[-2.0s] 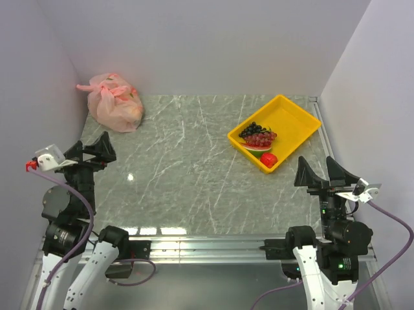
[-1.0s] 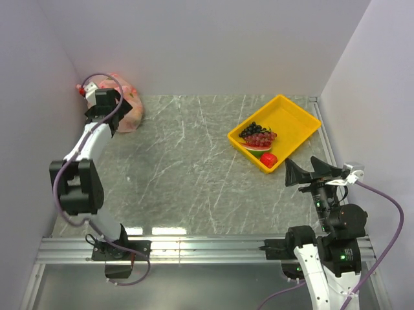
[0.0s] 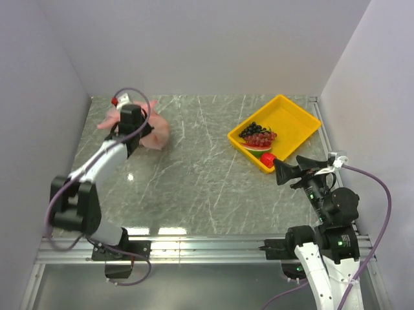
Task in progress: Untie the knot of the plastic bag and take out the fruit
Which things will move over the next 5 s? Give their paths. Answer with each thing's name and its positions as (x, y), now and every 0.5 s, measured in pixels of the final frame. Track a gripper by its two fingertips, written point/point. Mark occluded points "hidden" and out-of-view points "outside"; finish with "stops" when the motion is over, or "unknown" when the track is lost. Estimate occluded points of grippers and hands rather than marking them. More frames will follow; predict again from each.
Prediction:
pink plastic bag: (138, 126) (174, 168) (183, 169) (185, 174) (185, 177) (184, 180) (183, 176) (180, 167) (182, 167) (185, 168) (183, 173)
robot's left gripper: (147, 125)/(147, 125) (189, 184)/(193, 183) (190, 165)/(209, 163) (154, 148)/(172, 143) (166, 159)/(183, 157) (173, 166)/(187, 164) (168, 158)/(168, 158) (141, 144)/(142, 143) (127, 155)/(146, 147) (159, 177)/(177, 170) (161, 185)/(176, 174)
robot's right gripper: (274, 158)/(295, 155) (259, 159)/(276, 156) (226, 171)/(244, 165) (194, 172)/(211, 163) (188, 177)/(193, 175) (191, 184)/(191, 184) (201, 188)/(201, 188) (216, 192)/(223, 189) (196, 164)/(217, 154) (185, 178)/(196, 166) (180, 191)/(180, 191)

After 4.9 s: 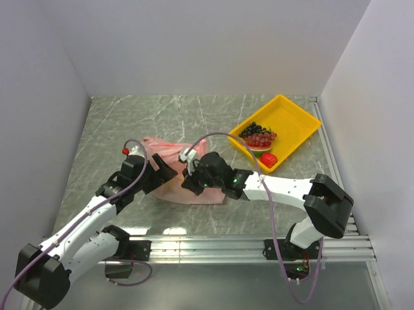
yellow pear: hidden (178, 184) (178, 184) hidden hidden hidden hidden hidden (175, 176) stops
robot's left gripper: (161, 182)/(176, 172) (169, 182)/(169, 182) (167, 184)/(167, 184) (161, 184)/(161, 184) (151, 182)/(151, 182) (156, 181)/(156, 181) (159, 180)/(159, 180) (160, 185)/(160, 185) (153, 187)/(153, 187) (143, 182)/(159, 172) (154, 161)/(175, 159)
robot's right gripper: (182, 186)/(182, 186) (177, 202)/(180, 196) (178, 170)/(187, 158) (190, 176)/(199, 161) (213, 190)/(214, 189) (190, 164)/(200, 152) (177, 184)/(185, 168) (175, 171)/(175, 170) (207, 141)/(207, 141) (197, 152)/(210, 146) (194, 148)/(208, 141)

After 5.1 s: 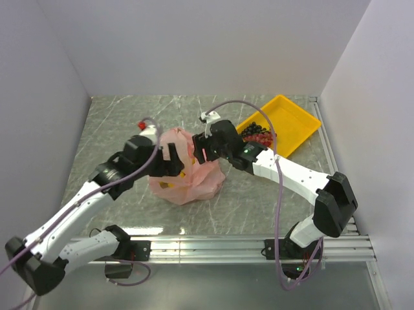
yellow pear: (175, 179) hidden (176, 180) (178, 180) (179, 181) (179, 185) (179, 185) hidden hidden (180, 187) (180, 187)
robot's left gripper: (161, 164)/(183, 165) (169, 164)/(193, 167) (169, 162)/(190, 161) (175, 158)/(196, 154) (156, 152)/(174, 143) (148, 156)/(164, 144) (138, 161)/(156, 152) (151, 184)/(167, 174) (162, 186)/(162, 186) (165, 191)/(165, 191) (165, 193)/(165, 193)
robot's right gripper: (194, 154)/(208, 147) (199, 165)/(213, 163) (205, 173)/(207, 172) (203, 176)/(203, 176) (209, 188)/(209, 188) (219, 192)/(220, 192) (190, 167)/(197, 163) (169, 196)/(173, 193) (171, 191)/(182, 182) (170, 188)/(185, 178) (168, 192)/(181, 183)

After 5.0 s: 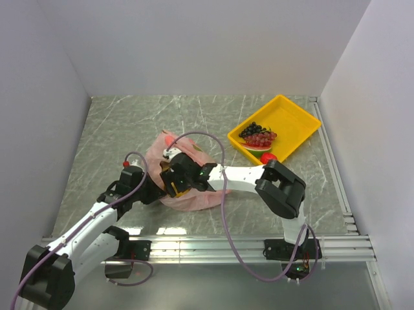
yellow pear: (180, 187) (191, 172) (213, 133) hidden (285, 136) stops
round yellow-orange fruit: hidden hidden (181, 183) (182, 176) (183, 173) (183, 176) (182, 176) (182, 176) (183, 177) (185, 180) (187, 183)
robot's left gripper: (165, 193)/(165, 193) (164, 193)/(164, 193) (164, 193)/(164, 193) (166, 193)/(166, 193) (167, 193)/(167, 193) (167, 193)/(167, 193) (165, 186)/(165, 186) stops
robot's right gripper: (168, 192)/(181, 183) (171, 187)/(183, 176) (207, 134)/(224, 130) (282, 118)/(296, 126) (280, 119)/(296, 129) (251, 118)/(268, 120) (185, 167)/(197, 154) (174, 180)/(183, 165) (171, 179)/(180, 164) (173, 184)/(182, 168) (179, 192)/(187, 175)

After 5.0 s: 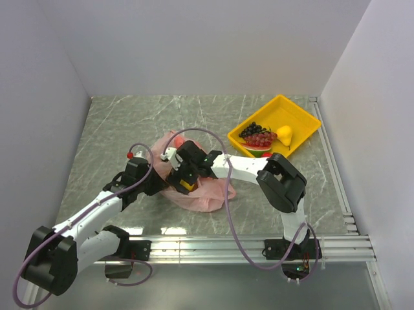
round yellow-orange fruit: (187, 183) (188, 179) (193, 152) (272, 115) (281, 108) stops
robot's right gripper: (178, 191)/(187, 174) (181, 188)/(189, 173) (182, 161)/(194, 147) (265, 115)/(283, 119) (272, 111)/(290, 118) (242, 115)/(259, 117) (182, 166)/(187, 163) (172, 189)/(182, 181) (163, 180)/(178, 170) (160, 170)/(177, 166) (158, 172)/(174, 168)

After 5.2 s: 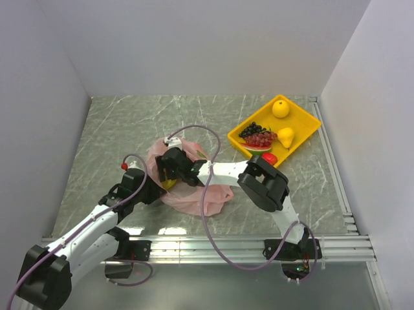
pink plastic bag: (188, 177) (188, 175) (189, 175) (190, 176) (191, 176) (191, 175) (192, 175) (192, 175) (192, 175) (194, 178) (196, 180)
yellow-green starfruit: (169, 180) (186, 186) (188, 185) (189, 186) (191, 186) hidden hidden (291, 120) (289, 124) stops
robot's right gripper: (161, 173)/(176, 168) (177, 179)/(194, 169) (180, 173)/(201, 173) (182, 184)/(195, 185) (182, 179)/(195, 178) (200, 146)/(213, 143) (293, 111)/(305, 118) (290, 104)/(302, 118) (246, 112)/(262, 116) (189, 172)/(196, 168) (223, 197)/(224, 197)

